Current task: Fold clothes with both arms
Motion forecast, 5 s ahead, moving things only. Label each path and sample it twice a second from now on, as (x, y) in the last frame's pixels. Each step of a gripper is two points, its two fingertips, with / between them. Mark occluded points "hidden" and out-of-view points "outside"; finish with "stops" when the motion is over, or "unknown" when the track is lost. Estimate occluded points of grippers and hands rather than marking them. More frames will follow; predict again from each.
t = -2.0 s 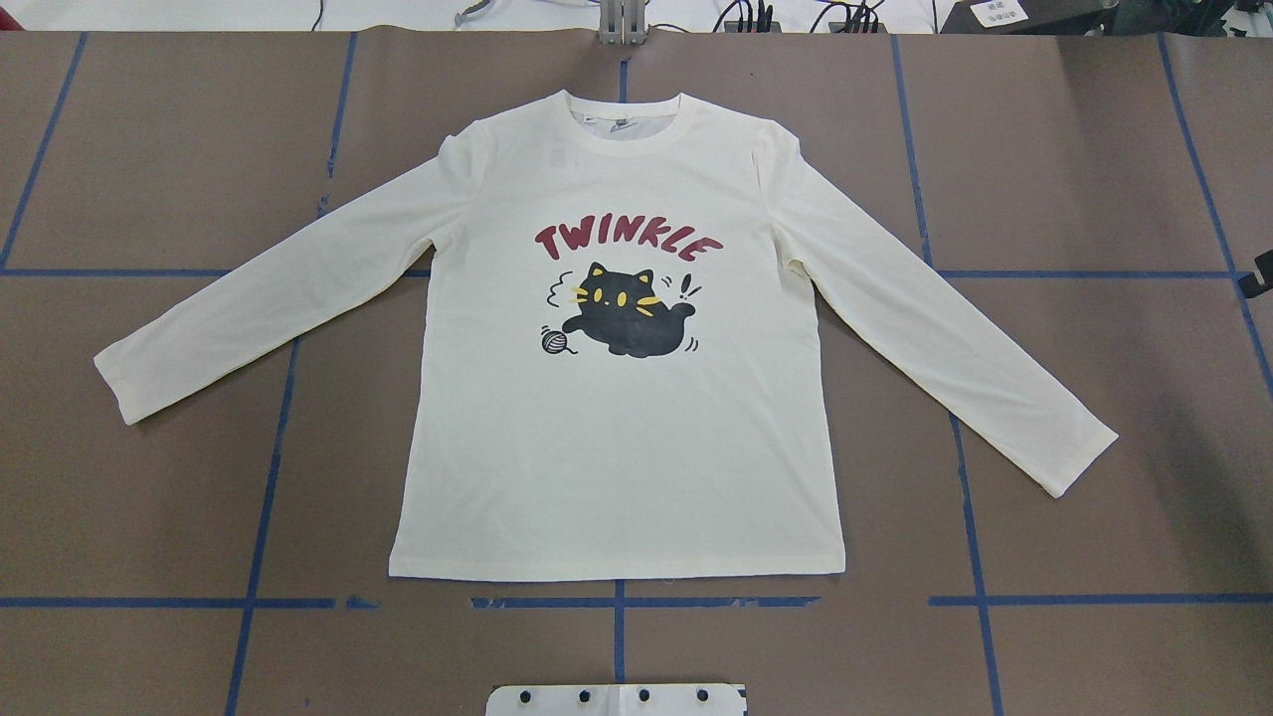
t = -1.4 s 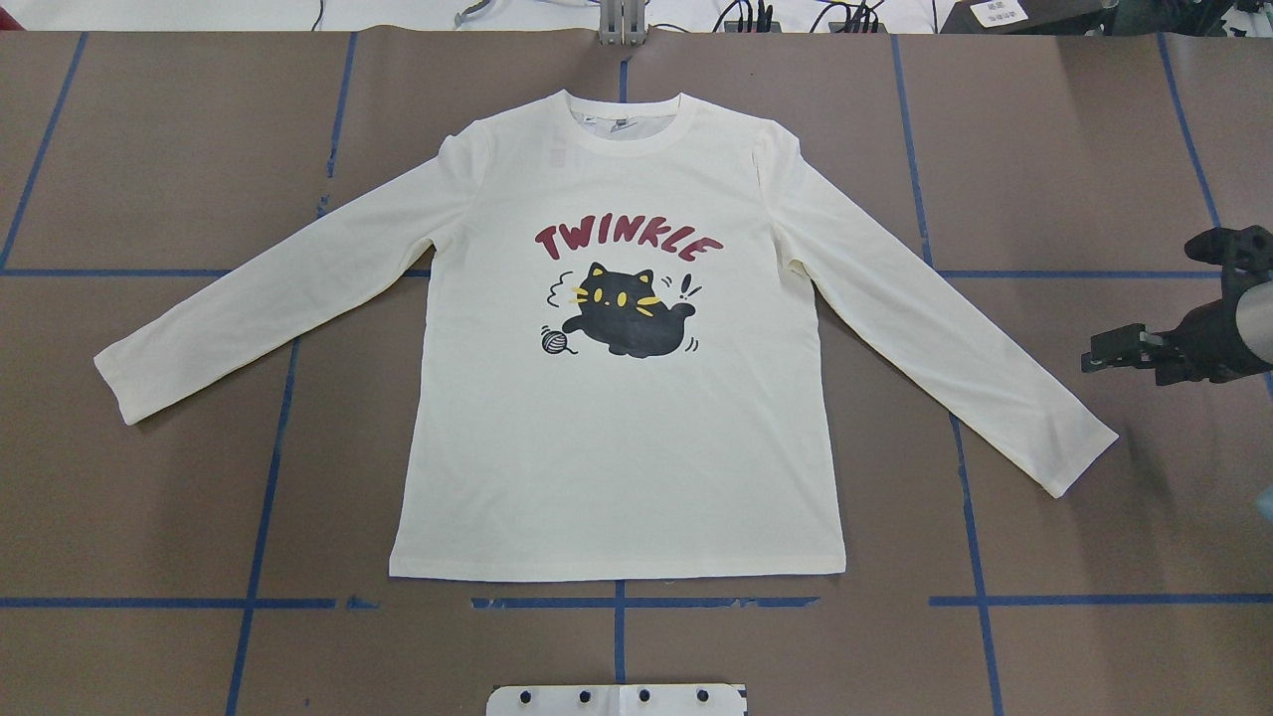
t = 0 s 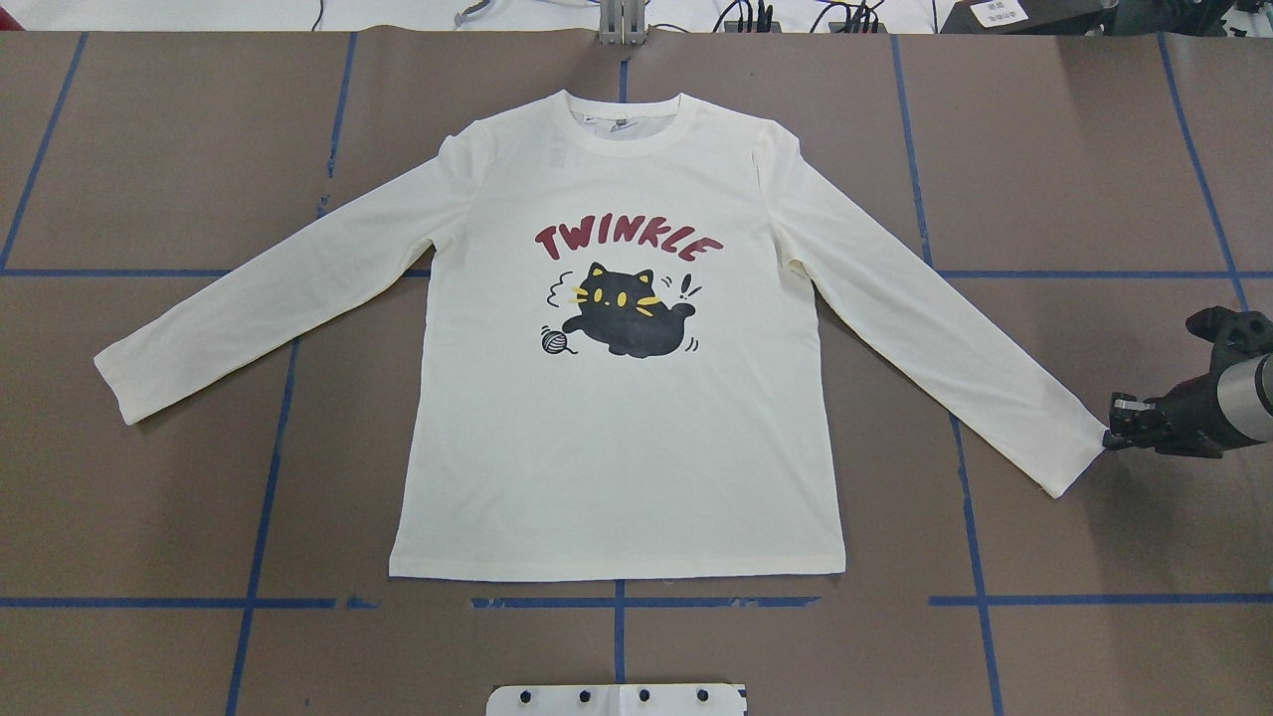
white long-sleeved shirt: (617, 338) (604, 336) (591, 335) (577, 336) (572, 340) (571, 342) (571, 342) (571, 342) (571, 342) (578, 342) (592, 341)
robot's left gripper: outside outside outside outside outside outside (48, 250)/(112, 256) (25, 339)/(86, 342) (61, 370)/(113, 375) (110, 370)/(122, 372) (200, 334)/(201, 334)
robot's right gripper: (1106, 441)/(1110, 443) (1051, 404)/(1052, 404) (832, 234)/(833, 234) (582, 148)/(583, 148) (447, 215)/(448, 215) (388, 257)/(429, 270) (411, 181)/(484, 219) (568, 105)/(634, 146) (616, 109)/(681, 147) (633, 121)/(697, 158) (738, 146)/(801, 178)

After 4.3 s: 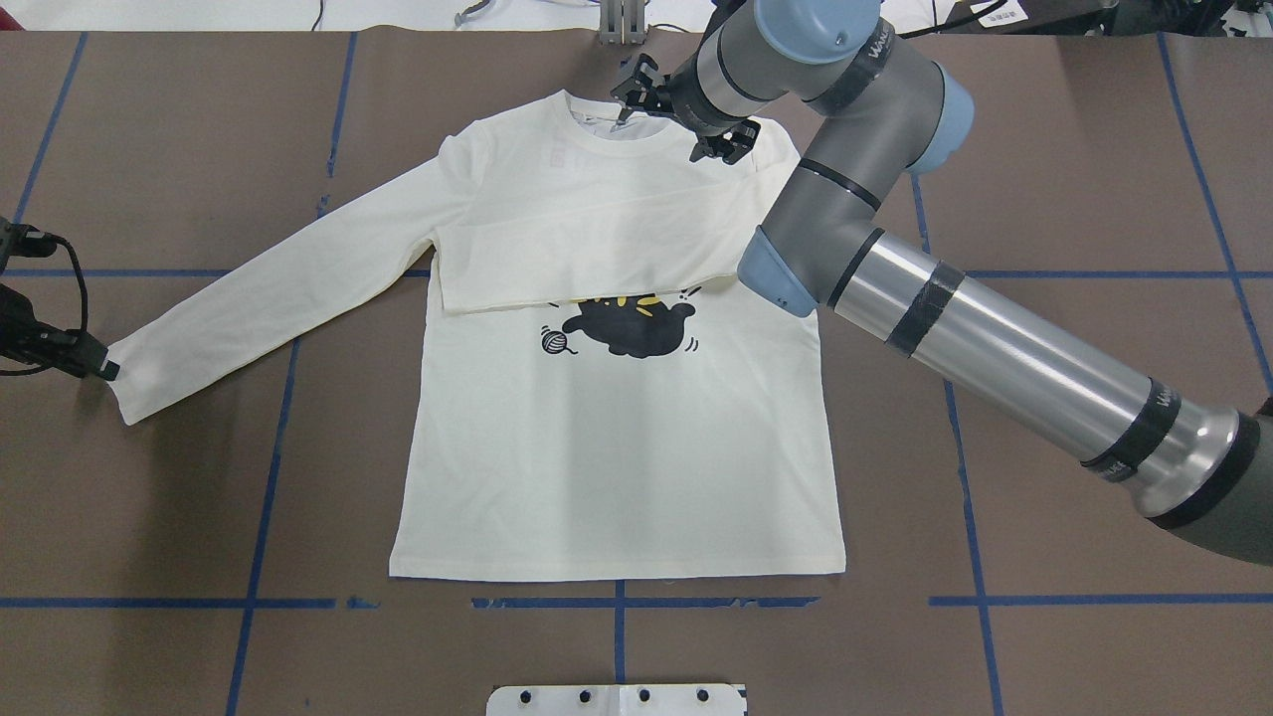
white long-sleeved shirt: (571, 342) (585, 341) (599, 341) (610, 341) (618, 343) stops
robot's left gripper: (81, 372)/(118, 376) (144, 365)/(146, 365) (286, 286)/(287, 286) (555, 266)/(556, 266) (789, 296)/(794, 294) (731, 336)/(770, 322) (575, 342)/(623, 328) (516, 353)/(565, 342) (511, 357)/(560, 347) (511, 359)/(560, 349) (437, 415)/(486, 399)
robot's right gripper: (626, 116)/(690, 153) (659, 129)/(723, 165) (867, 173)/(930, 201) (1078, 224)/(1140, 247) (1096, 234)/(1159, 257) (1049, 264)/(1113, 284) (880, 410)/(948, 431) (811, 522)/(879, 544) (814, 538)/(866, 554) (838, 551)/(838, 552) (832, 551)/(832, 551)

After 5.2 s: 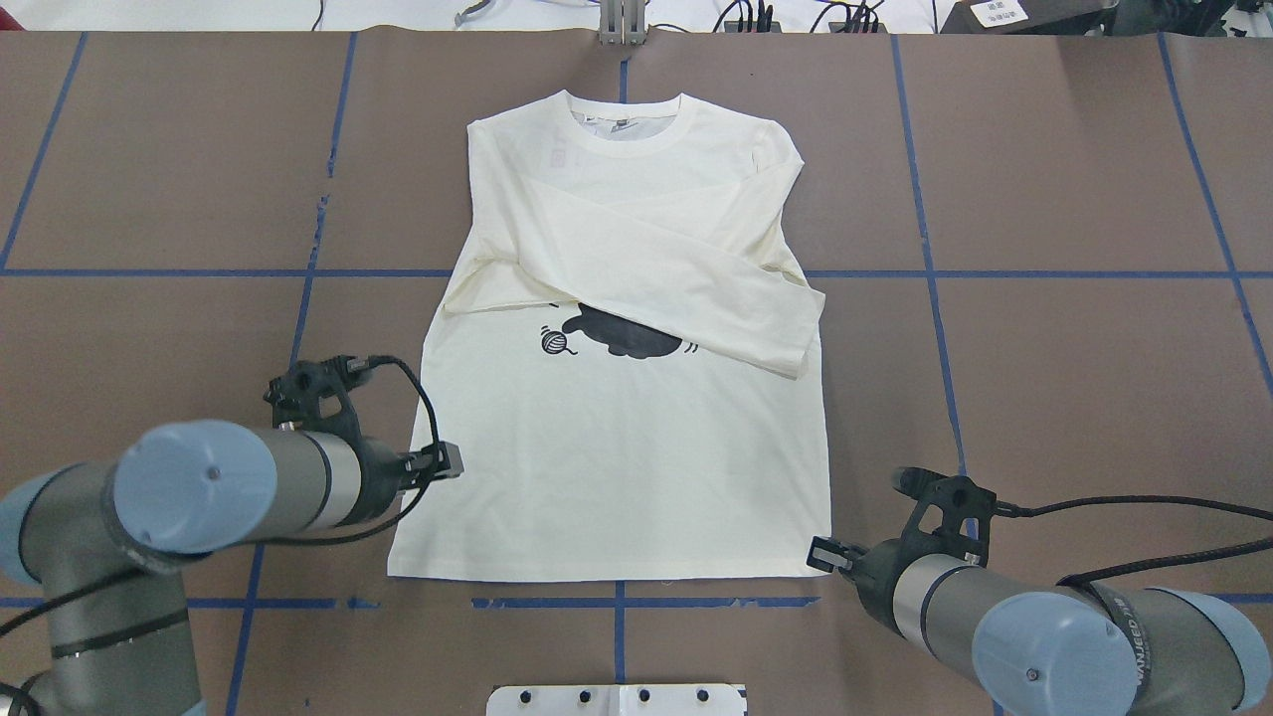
white long-sleeved shirt: (623, 344) (623, 344) (623, 344) (625, 369) (629, 405) (629, 384) (624, 317) (623, 304) stops
robot's left gripper: (407, 477)/(458, 461) (386, 563)/(434, 548) (389, 568)/(416, 560) (409, 561)/(411, 561) (384, 619)/(386, 619) (420, 425)/(421, 424) (421, 256)/(422, 255) (420, 229)/(423, 227) (379, 199)/(421, 183) (361, 174)/(407, 156) (355, 172)/(402, 153)
robot's right gripper: (830, 548)/(831, 548) (828, 547)/(828, 547) (825, 547)/(825, 547) (828, 547)/(828, 548) (877, 597)/(878, 597) (847, 433)/(847, 433) (827, 253)/(827, 253) (816, 219)/(817, 220) (804, 194)/(840, 214) (800, 236)/(858, 276) (796, 337)/(852, 380)

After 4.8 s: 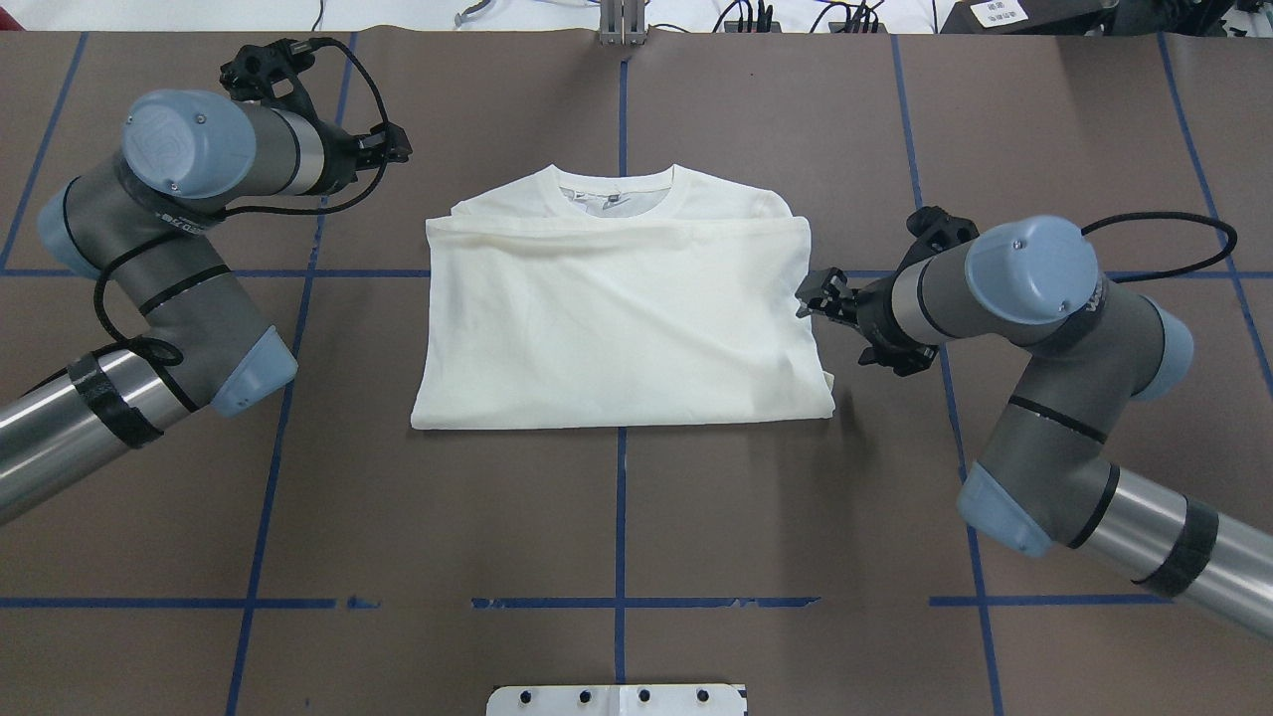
white long-sleeved shirt: (623, 304) (623, 304) (623, 304) (624, 306) (682, 389) (719, 483) (722, 493) (722, 493) (722, 493) (722, 492) (690, 454)
robot's left gripper: (356, 172)/(402, 154) (355, 170)/(401, 152) (355, 169)/(401, 151) (352, 169)/(399, 151) (355, 163)/(401, 144) (389, 190)/(436, 167) (450, 338)/(496, 303) (470, 445)/(516, 412) (476, 468)/(519, 439) (494, 450)/(500, 446) (470, 371)/(471, 370)
robot's right gripper: (801, 309)/(858, 352) (792, 362)/(847, 407) (800, 384)/(843, 419) (823, 404)/(824, 405) (846, 523)/(848, 524) outside (819, 653)/(873, 687) (811, 515)/(877, 565) (802, 505)/(868, 556) (790, 495)/(855, 546) (781, 479)/(845, 530)

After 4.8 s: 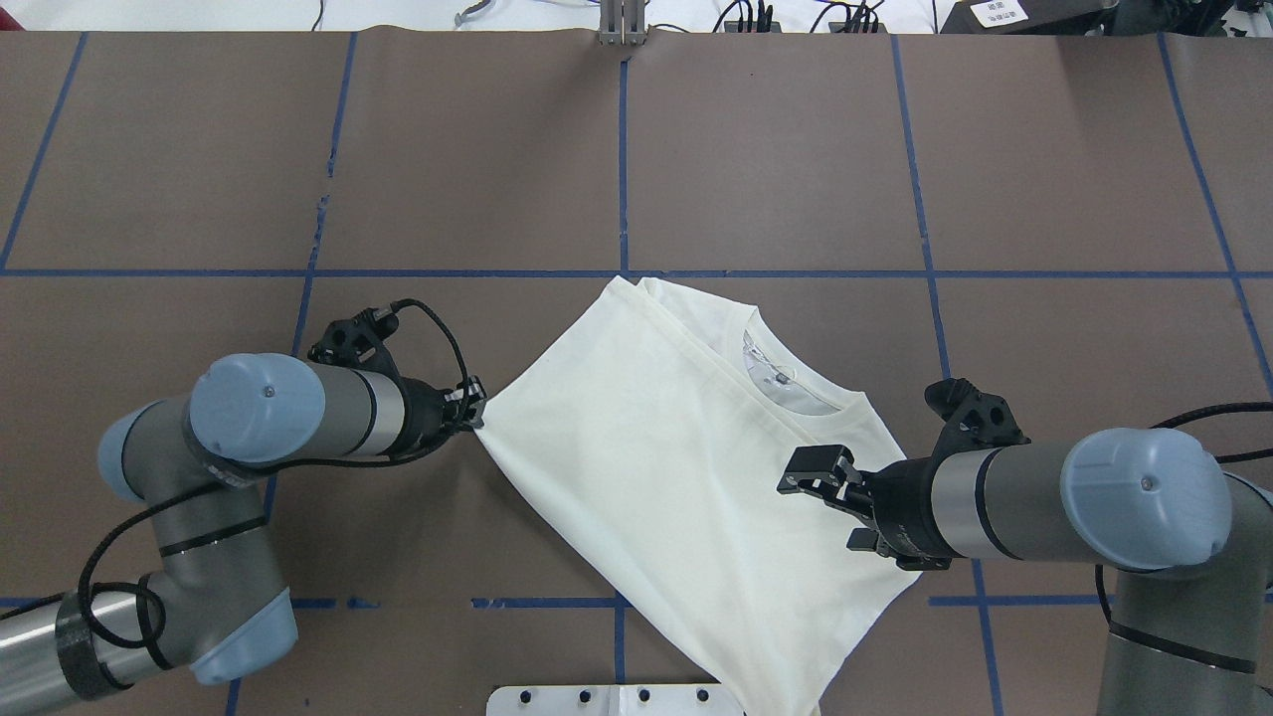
white long-sleeved shirt: (712, 485) (650, 397) (615, 346) (615, 348) (615, 348) (615, 348) (615, 348) (617, 349) (627, 356) (632, 365) (636, 374)
robot's left gripper: (479, 421)/(480, 420) (483, 228)/(484, 227) (515, 148)/(524, 143) (480, 162)/(505, 147) (474, 169)/(499, 154) (469, 174)/(495, 159) (468, 175)/(493, 160) (469, 175)/(494, 160) (483, 246)/(508, 228) (464, 410)/(494, 388) (460, 514)/(495, 490)
robot's right gripper: (784, 486)/(848, 538) (782, 468)/(845, 519) (752, 449)/(812, 499) (693, 469)/(749, 522) (669, 499)/(721, 547) (681, 491)/(720, 527) (691, 499)/(711, 517) (699, 506)/(700, 507) (724, 507)/(725, 508) (732, 528)/(733, 529) (731, 532)/(732, 533)

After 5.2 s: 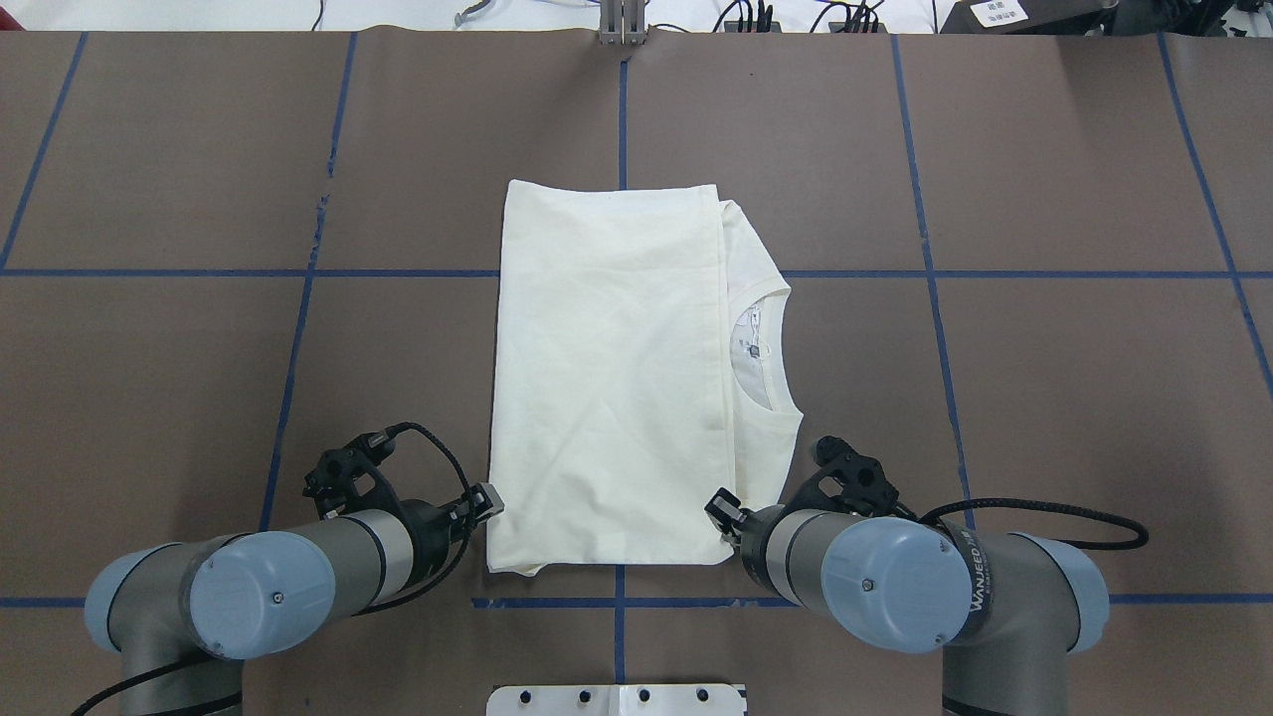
white long-sleeved shirt: (639, 378) (639, 378) (640, 381) (648, 378) (659, 372) (658, 338) (651, 309) (648, 290) (649, 286) stops
robot's left gripper: (467, 530)/(502, 506) (482, 545)/(510, 526) (503, 550)/(505, 549) (531, 560)/(534, 558) (538, 375)/(540, 373) (531, 261)/(533, 259) (531, 224)/(533, 223) (501, 214)/(521, 206) (496, 254)/(501, 253) (528, 304)/(529, 304) (549, 334)/(550, 334)
robot's right gripper: (731, 533)/(732, 534) (730, 533)/(731, 534) (730, 533)/(731, 534) (762, 561)/(763, 562) (753, 405)/(754, 406) (738, 285)/(738, 286) (724, 235)/(725, 236) (730, 220)/(731, 221) stops

